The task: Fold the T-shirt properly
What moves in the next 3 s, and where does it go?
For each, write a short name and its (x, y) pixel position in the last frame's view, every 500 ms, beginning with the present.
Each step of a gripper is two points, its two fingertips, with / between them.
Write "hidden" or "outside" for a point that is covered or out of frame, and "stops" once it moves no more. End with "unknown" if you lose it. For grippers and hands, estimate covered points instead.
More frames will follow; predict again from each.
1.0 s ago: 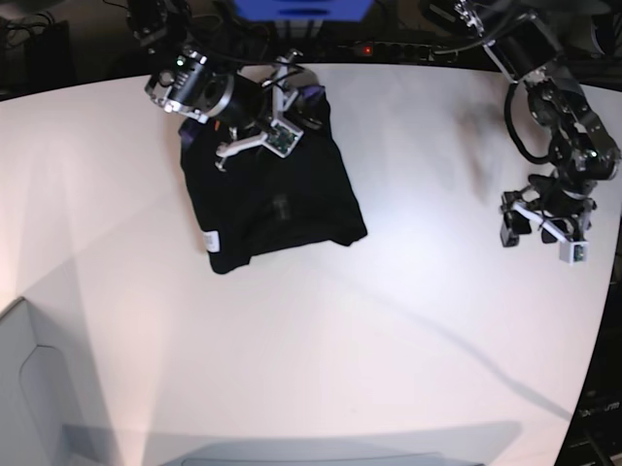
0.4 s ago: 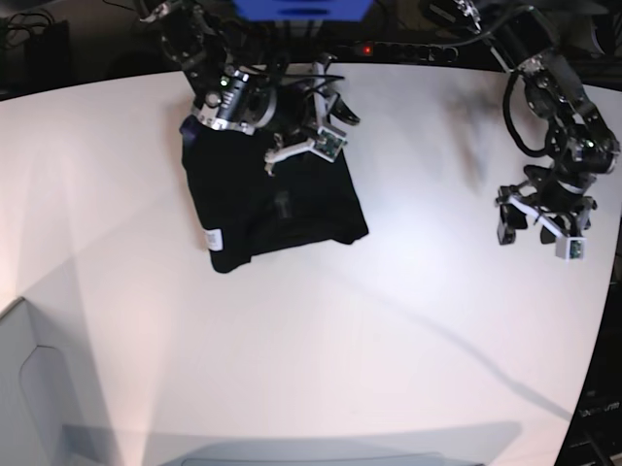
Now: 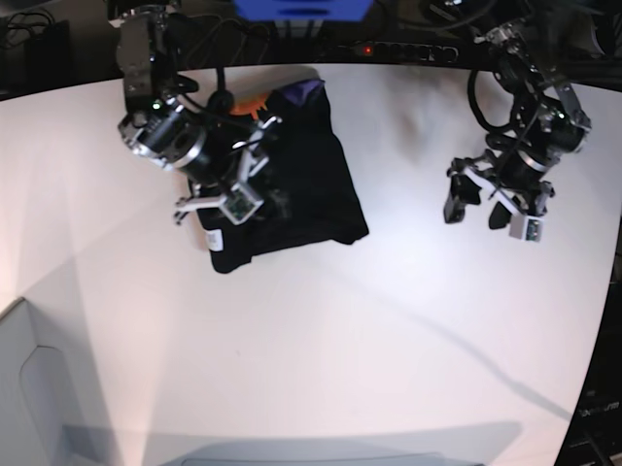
robot's left gripper: (493, 226)/(454, 221) (440, 222)/(400, 212) (517, 217)/(478, 214) (575, 156)/(538, 156) (567, 48)/(567, 48) outside (401, 21)/(401, 21)
robot's right gripper: (285, 193)/(270, 210) (212, 165)/(194, 176) (223, 141)/(205, 151) (170, 157)/(151, 164) (118, 32)/(116, 32) (191, 8)/(189, 8) (197, 25)/(196, 25)

